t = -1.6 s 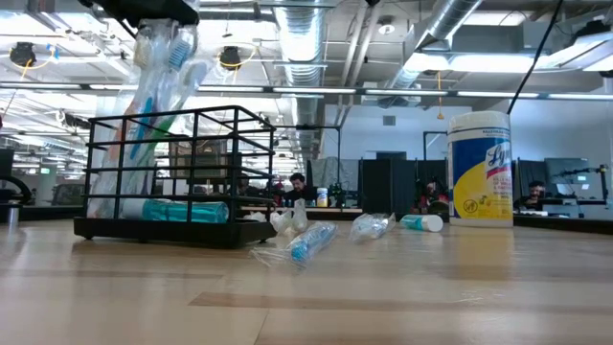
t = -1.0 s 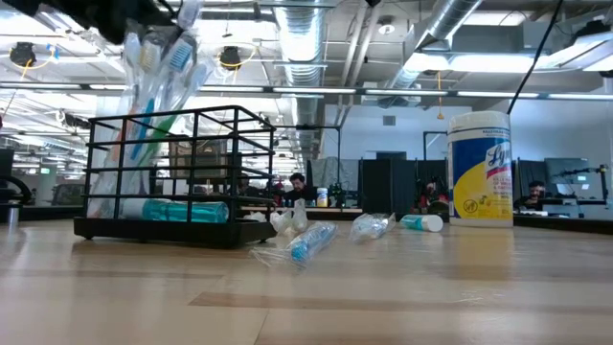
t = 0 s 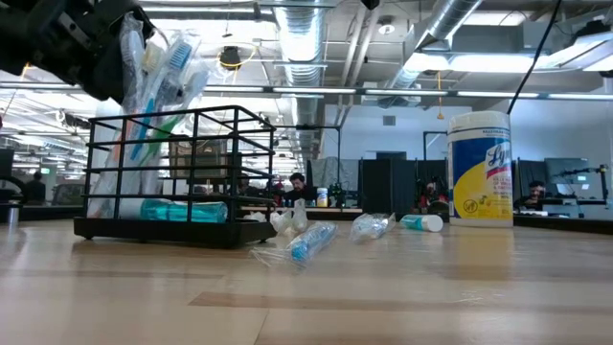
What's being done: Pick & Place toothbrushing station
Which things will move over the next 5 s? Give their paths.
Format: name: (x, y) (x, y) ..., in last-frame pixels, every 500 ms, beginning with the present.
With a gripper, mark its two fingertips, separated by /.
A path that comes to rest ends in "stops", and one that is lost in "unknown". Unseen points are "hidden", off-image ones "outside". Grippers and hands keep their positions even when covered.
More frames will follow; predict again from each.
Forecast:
small teal mouthwash bottle: (421, 222) (421, 222) (421, 222) (421, 222) (421, 222) (421, 222) (421, 222) (421, 222) (420, 222) (416, 222) (410, 215)
robot's left gripper: (184, 98)/(184, 97) (186, 99)/(182, 94) (189, 100)/(181, 90) (190, 77)/(181, 65) (187, 55)/(178, 42) (185, 42)/(175, 30) stops
robot's right gripper: outside outside outside outside (348, 55)/(348, 55) (389, 132)/(395, 136) (419, 184)/(430, 185) (424, 207)/(443, 209) (417, 213)/(437, 216) (418, 237)/(437, 237) (422, 235)/(431, 235)

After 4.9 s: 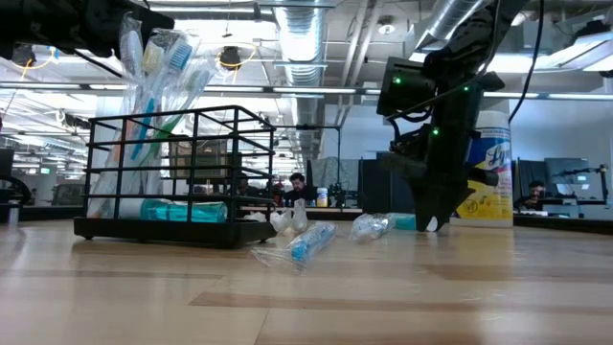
small teal mouthwash bottle: (413, 222) (396, 188) (380, 153) (365, 119) (356, 83) (346, 48) (338, 18) (331, 9) hidden hidden hidden
robot's left gripper: (185, 39)/(175, 27) (185, 37)/(175, 24) (191, 35)/(186, 25) (208, 15)/(209, 10) (244, 8)/(248, 10) outside outside outside/(296, 1) outside outside outside
robot's right gripper: (422, 235)/(431, 235) (428, 227)/(436, 226) (411, 175)/(417, 174) (376, 116)/(382, 119) (364, 70)/(370, 75) (357, 33)/(362, 40) (360, 20)/(364, 28) (352, 7)/(356, 17) outside outside outside

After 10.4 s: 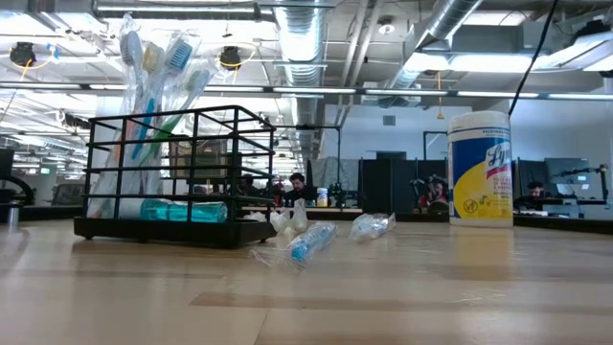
small teal mouthwash bottle: hidden hidden hidden hidden hidden hidden hidden (271, 13) (257, 26) (235, 33) (214, 72)
robot's right gripper: outside outside outside outside outside outside outside outside (253, 38)/(251, 45) (231, 33)/(229, 41) (207, 62)/(206, 69)

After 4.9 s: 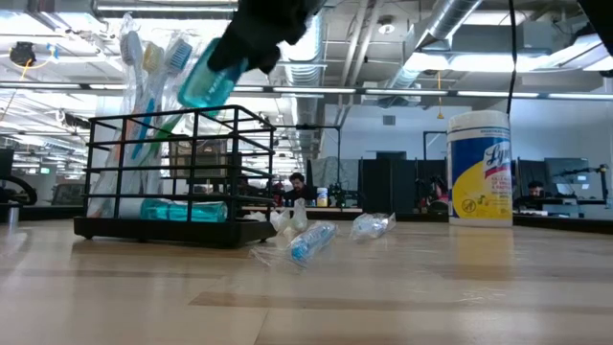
small teal mouthwash bottle: (216, 68) (206, 90) (195, 113) (187, 131) (186, 133) (186, 129) (191, 128) (192, 128) (192, 128) (193, 158) (195, 172)
robot's right gripper: (212, 67)/(211, 74) (193, 91)/(193, 96) (194, 100)/(194, 105) (187, 131)/(187, 135) (188, 131)/(188, 136) (187, 131)/(186, 134) (193, 129)/(191, 132) (193, 129)/(191, 132) (192, 128)/(190, 131) (193, 128)/(192, 133) (193, 125)/(192, 127)

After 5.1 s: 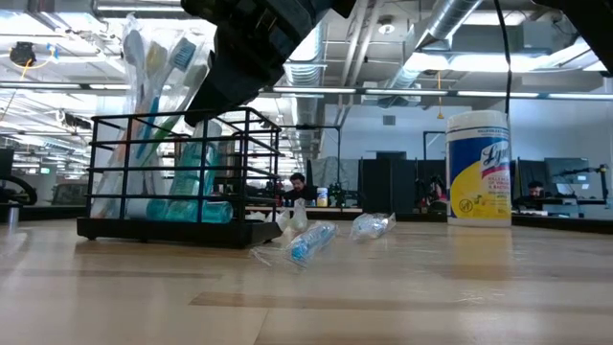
robot's right gripper: (192, 125)/(191, 127) (181, 103)/(181, 107) (196, 75)/(196, 79) (294, 84)/(294, 84) (347, 118)/(347, 118) (388, 170)/(388, 170) (386, 163)/(386, 163) (384, 201)/(379, 201) (387, 220)/(370, 217) (373, 205)/(352, 201) (373, 206)/(350, 201)

